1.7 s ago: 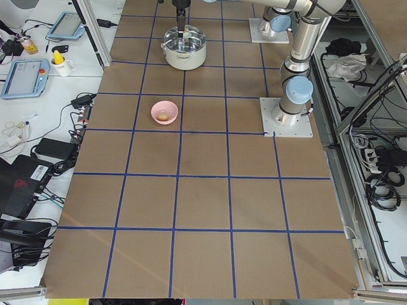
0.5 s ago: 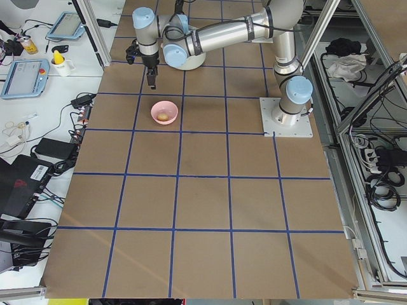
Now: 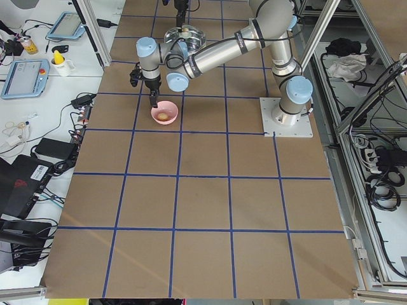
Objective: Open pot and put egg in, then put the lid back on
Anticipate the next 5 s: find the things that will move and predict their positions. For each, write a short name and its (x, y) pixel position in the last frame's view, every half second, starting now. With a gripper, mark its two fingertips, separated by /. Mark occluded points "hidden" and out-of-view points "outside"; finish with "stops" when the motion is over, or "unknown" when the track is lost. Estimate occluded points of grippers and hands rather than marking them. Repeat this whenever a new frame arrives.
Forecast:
brown egg: (163, 117) (163, 117) (163, 117) (163, 117) (163, 117) (163, 117) (163, 117) (163, 115) (163, 113) (164, 109) (169, 94)
glass pot lid: (185, 38) (185, 38) (185, 32) (185, 25) (185, 17) (183, 8) (182, 0) stops
robot's left gripper: (156, 108)/(157, 95) (163, 117)/(163, 103) (165, 118)/(165, 105) (164, 120)/(164, 107) (165, 121)/(165, 109) (165, 122)/(165, 109) (165, 122)/(165, 111) (165, 121)/(165, 113) (164, 120)/(165, 113) (164, 115)/(165, 108) (168, 106)/(169, 99)
robot's right gripper: (180, 33)/(183, 24) (183, 36)/(186, 27) (185, 35)/(186, 30) (185, 31)/(186, 26) (184, 6)/(185, 1) outside stops

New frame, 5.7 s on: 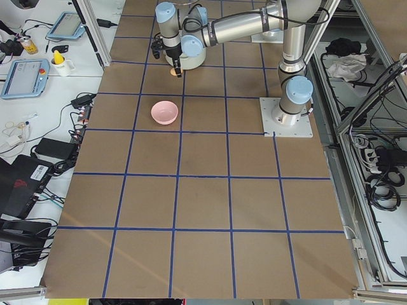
brown egg: (176, 72) (179, 53) (182, 36) (182, 39) (183, 44) (186, 49) stops
glass pot lid: (182, 0) hidden hidden hidden hidden hidden hidden hidden hidden (181, 13) (179, 28)
robot's left gripper: (180, 76)/(179, 70) (184, 47)/(182, 41) (185, 41)/(183, 36) (183, 44)/(182, 39) (185, 47)/(183, 42) (186, 47)/(183, 40) (185, 39)/(182, 29) (194, 29)/(191, 19) (194, 24)/(193, 14) (189, 33)/(190, 22) (185, 38)/(186, 26)
robot's right gripper: outside outside outside outside outside outside outside outside outside (181, 9)/(183, 5) (179, 28)/(182, 23)

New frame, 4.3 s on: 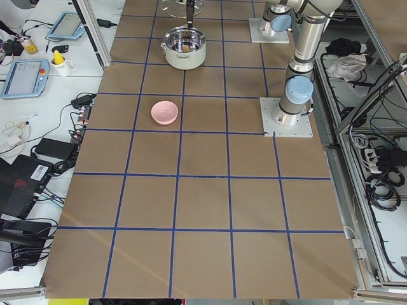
glass pot lid: (182, 6) (180, 21) (179, 32) (182, 34) (183, 36) (184, 36) stops
robot's left gripper: (190, 28)/(191, 17) (187, 38)/(188, 26) stops
robot's right gripper: (182, 2)/outside (181, 21)/(183, 16) (179, 31)/(182, 26) (181, 32)/(184, 27) (182, 32)/(185, 27) (183, 34)/(186, 29) (184, 35)/(187, 30) (184, 35)/(187, 30) (184, 35)/(187, 30) (183, 35)/(187, 26) (180, 24)/(183, 15)

